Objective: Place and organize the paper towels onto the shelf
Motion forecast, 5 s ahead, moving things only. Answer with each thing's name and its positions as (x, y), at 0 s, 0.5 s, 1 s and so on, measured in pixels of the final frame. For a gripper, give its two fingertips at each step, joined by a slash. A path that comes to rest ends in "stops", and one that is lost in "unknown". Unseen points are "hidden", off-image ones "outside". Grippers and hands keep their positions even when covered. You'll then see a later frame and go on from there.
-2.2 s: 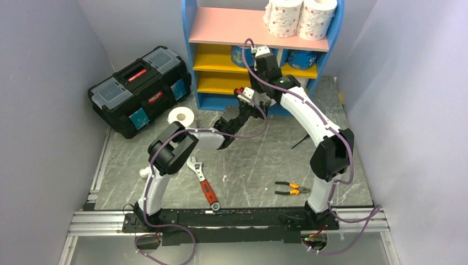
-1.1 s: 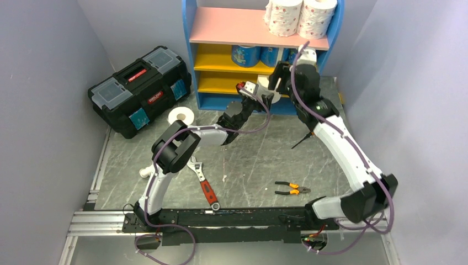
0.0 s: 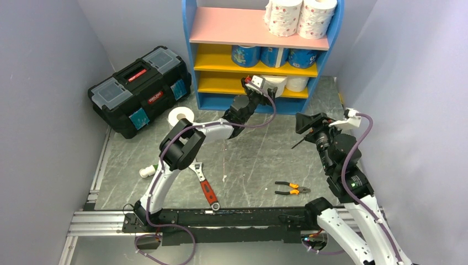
robot's left gripper: (259, 80)/(276, 88) (258, 78)/(274, 84) (259, 77)/(276, 83) (261, 77)/(277, 83) (254, 84)/(271, 91) (234, 89)/(253, 94) (194, 119)/(216, 118) (158, 146)/(179, 139) (162, 146)/(179, 134) (165, 133)/(179, 120) (168, 129)/(180, 116)
robot's right gripper: (298, 113)/(311, 118) (300, 122)/(313, 127) (299, 124)/(311, 129) (297, 126)/(310, 131) (297, 126)/(310, 131) (296, 128)/(309, 134) (276, 141)/(288, 144) (251, 149)/(264, 148) (253, 147)/(266, 147) (258, 149)/(271, 149) (262, 149)/(275, 150)

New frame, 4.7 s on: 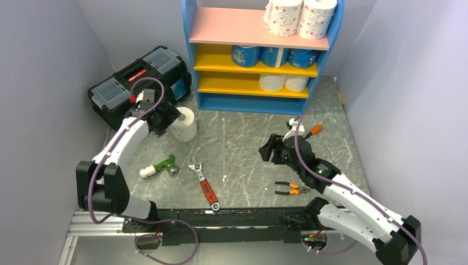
white paper roll with red dots: (183, 124) (183, 124) (183, 124) (198, 125) (219, 136) (231, 142) stops
robot's left gripper: (165, 131)/(178, 117) (169, 131)/(180, 119) (172, 128)/(178, 121) (181, 127)/(186, 122) (208, 136)/(214, 133) (218, 137)/(228, 134) (206, 132)/(226, 124) (169, 162)/(187, 156) (171, 168)/(188, 162) (172, 170)/(190, 164) (173, 172)/(190, 166)
robot's right gripper: (260, 149)/(273, 150) (263, 150)/(277, 151) (264, 151)/(278, 152) (271, 147)/(285, 148) (276, 145)/(291, 147) (278, 147)/(292, 148) (269, 146)/(284, 145) (230, 140)/(249, 129) (226, 141)/(245, 132) (230, 132)/(251, 126) (235, 138)/(252, 129)

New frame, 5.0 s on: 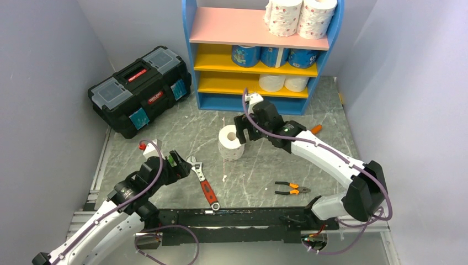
white paper roll with red dots: (232, 143) (232, 143) (232, 143) (232, 143) (232, 143) (232, 143) (233, 143) (230, 127) (224, 93) (232, 69) (238, 67)
robot's left gripper: (173, 172)/(190, 165) (173, 175)/(190, 168) (173, 176)/(190, 169) (175, 177)/(192, 170) (176, 177)/(193, 171) (176, 177)/(193, 170) (176, 177)/(193, 171) (176, 176)/(193, 170) (180, 163)/(197, 157) (187, 123)/(205, 117) (209, 82)/(224, 79)
robot's right gripper: (236, 136)/(254, 128) (224, 149)/(234, 131) (220, 152)/(226, 137) (222, 153)/(228, 140) (225, 151)/(231, 139) (226, 150)/(231, 140) (228, 145)/(230, 142) (227, 135)/(229, 131) (227, 93)/(230, 89) (229, 66)/(233, 62) (240, 40)/(243, 38)

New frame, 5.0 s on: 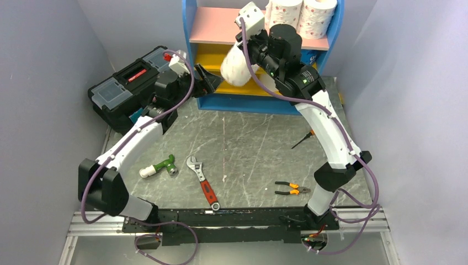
white paper roll with red dots: (238, 65) (227, 108) (223, 122) (223, 122) (225, 119) (226, 118) (227, 118) (234, 119) (241, 124) (248, 146) (252, 150)
robot's left gripper: (209, 82)/(223, 79) (210, 83)/(226, 84) (180, 110)/(198, 107) (163, 146)/(180, 140) (157, 156)/(175, 149) (157, 158)/(175, 151) (157, 159)/(175, 151) (158, 159)/(175, 152) (165, 159)/(181, 152) (176, 160)/(191, 152) (187, 155)/(202, 152)
robot's right gripper: (239, 42)/(243, 39) (242, 63)/(258, 52) (234, 112)/(253, 104) (227, 130)/(246, 125) (216, 135)/(236, 129) (215, 131)/(234, 125) (219, 128)/(232, 124) (226, 126)/(231, 124) (253, 126)/(259, 126) (255, 152)/(261, 152) (250, 154)/(266, 154)

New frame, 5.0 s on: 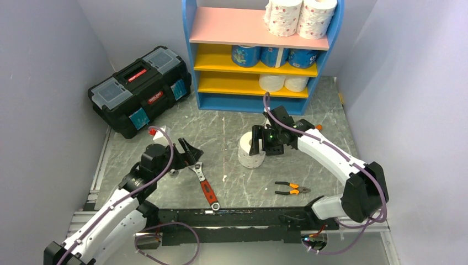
white paper roll with red dots: (252, 150) (252, 150) (252, 150) (252, 150) (252, 150) (241, 108) (245, 58) (247, 33) (250, 21) (251, 24) (252, 26)
robot's left gripper: (187, 155)/(202, 152) (186, 155)/(201, 152) (184, 157)/(200, 155) (184, 157)/(200, 155) (184, 159)/(200, 156) (184, 157)/(201, 154) (188, 136)/(205, 134) (197, 92)/(216, 93) (215, 60)/(234, 69) (222, 41)/(244, 57) (240, 37)/(261, 54)
robot's right gripper: (250, 153)/(266, 154) (244, 149)/(259, 140) (243, 154)/(253, 144) (243, 155)/(251, 145) (246, 153)/(248, 150) (240, 113)/(244, 109) (247, 56)/(251, 53) (247, 40)/(252, 36) (250, 27)/(255, 24) (250, 32)/(255, 30) (251, 32)/(256, 29)

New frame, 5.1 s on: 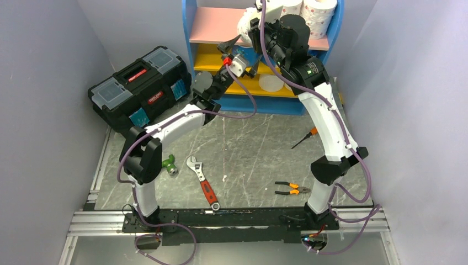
white paper roll with red dots: (252, 26) (253, 26) (253, 24) (253, 20) (252, 22) (252, 20) (249, 17) stops
robot's left gripper: (241, 36)/(261, 53) (240, 30)/(262, 46) (242, 26)/(265, 42) (239, 20)/(263, 35) (236, 20)/(258, 33) (236, 19)/(257, 30) (231, 15)/(251, 25) (232, 15)/(252, 24) (236, 16)/(255, 25) (237, 16)/(258, 27) (218, 19)/(243, 31)
robot's right gripper: (251, 32)/(256, 29) (251, 32)/(257, 29) (246, 31)/(263, 24) (243, 29)/(266, 20) (252, 27)/(279, 22) (283, 46)/(307, 45) (277, 88)/(297, 86) (279, 106)/(298, 104) (278, 110)/(297, 108) (278, 112)/(298, 110) (282, 118)/(302, 117)

